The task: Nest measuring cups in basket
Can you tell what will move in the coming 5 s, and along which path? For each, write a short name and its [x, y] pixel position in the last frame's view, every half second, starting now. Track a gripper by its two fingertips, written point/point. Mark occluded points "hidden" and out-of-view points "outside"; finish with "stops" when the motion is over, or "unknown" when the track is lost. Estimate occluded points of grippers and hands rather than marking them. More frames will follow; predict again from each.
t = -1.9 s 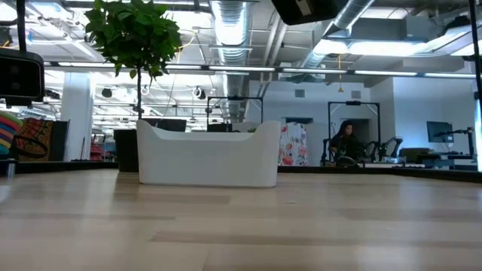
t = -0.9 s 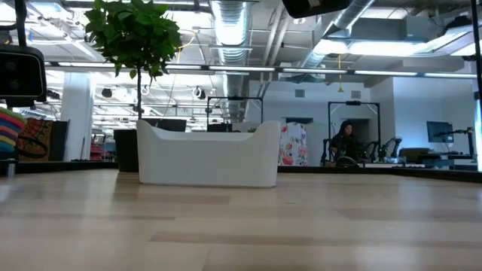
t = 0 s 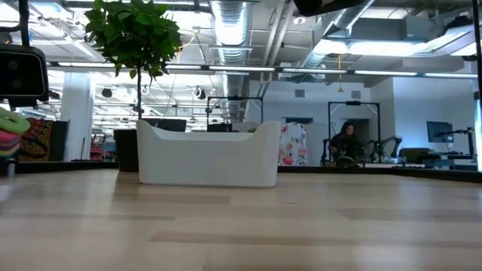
green measuring cup: [9, 122] [15, 105] [26, 79] [124, 160] [214, 178] [250, 185] stops
blue measuring cup: [6, 132] [12, 111] hidden [17, 135] [41, 173] [51, 188] stops
pink-red measuring cup: [6, 137] [14, 115] [23, 90] [26, 147] [44, 184] [51, 199] stops
orange measuring cup: [5, 141] [12, 120] [20, 98] hidden [23, 143] stops
nested teal, yellow and purple measuring cups: [3, 149] [8, 139] [15, 132] hidden [11, 143] stops
robot's left gripper: outside outside [71, 82]/[68, 57] [75, 128]/[75, 106] [71, 132]/[71, 111] [62, 132]/[61, 110] [66, 123]/[63, 100] [95, 16]/outside outside [94, 66]/[85, 40] [45, 111]/[17, 113]
robot's right gripper: outside outside outside outside outside outside outside outside outside [382, 9]/[386, 16] [400, 26]/[403, 32]

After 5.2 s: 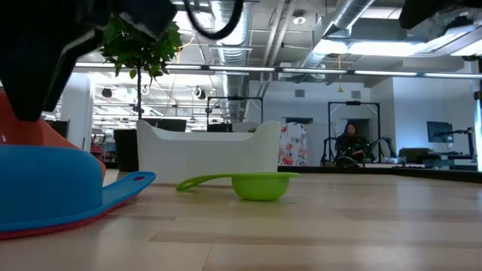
orange measuring cup: [21, 143] [21, 143] [25, 140] [29, 132] [19, 132] hidden hidden hidden hidden hidden hidden
nested teal, yellow and purple measuring cups: [11, 143] hidden hidden [12, 154] [8, 151] [10, 143] stops
robot's left gripper: [40, 108]/[20, 118] [13, 109]/outside [1, 115]/outside [22, 116]/[18, 123] outside outside outside [68, 78]/[81, 67] [118, 152]/[162, 130] [125, 200]/[180, 183] [129, 187]/[169, 176]
robot's right gripper: [400, 22]/[402, 28] [403, 24]/[405, 29] [405, 26]/[407, 32] [419, 27]/[420, 33] outside/[412, 8] outside outside [263, 13]/[274, 46] [379, 15]/[385, 39] [414, 4]/[417, 26] [420, 7]/[422, 26]

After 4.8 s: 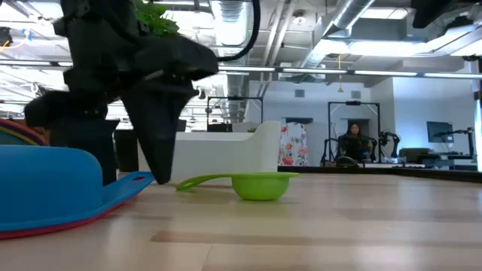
blue measuring cup: [51, 188] [57, 184] [99, 172] [154, 157] [212, 122] [311, 42] [316, 8] hidden hidden hidden hidden
pink-red measuring cup: [51, 199] [57, 198] [94, 190] [102, 189] [40, 203] stops
robot's left gripper: [120, 191]/[170, 179] [139, 184]/[167, 177] [159, 179]/[171, 175] [169, 176]/[170, 176] [222, 122]/[222, 122] [285, 35]/[286, 35] outside outside outside outside outside
robot's right gripper: [420, 5]/[422, 26] [415, 8]/[418, 26] [410, 11]/[414, 27] outside/[401, 6] outside/[371, 8] outside outside outside outside outside outside

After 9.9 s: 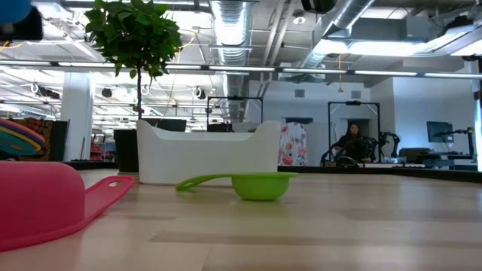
blue measuring cup: [6, 5] [4, 21] [2, 38] [1, 76] hidden hidden hidden hidden hidden hidden hidden
pink-red measuring cup: [41, 203] [41, 203] [41, 203] [41, 203] [41, 203] [41, 203] [41, 203] [41, 203] [41, 203] [15, 195] hidden
nested teal, yellow and purple measuring cups: [11, 140] [6, 144] [2, 148] hidden hidden hidden hidden hidden hidden hidden hidden
robot's right gripper: outside outside outside outside outside outside/[206, 26] [125, 63]/[151, 85] [107, 141]/[158, 163] [110, 149]/[160, 168] [85, 184]/[134, 194] [86, 140]/[124, 156]

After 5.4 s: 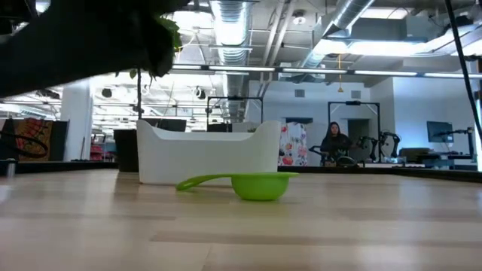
pink-red measuring cup: hidden hidden [8, 218] [39, 169] [91, 86] [143, 4] hidden hidden hidden hidden hidden
robot's left gripper: outside outside outside outside outside [42, 31]/[42, 31] outside outside outside outside outside
robot's right gripper: outside outside outside outside outside/[51, 145] outside outside outside outside outside outside

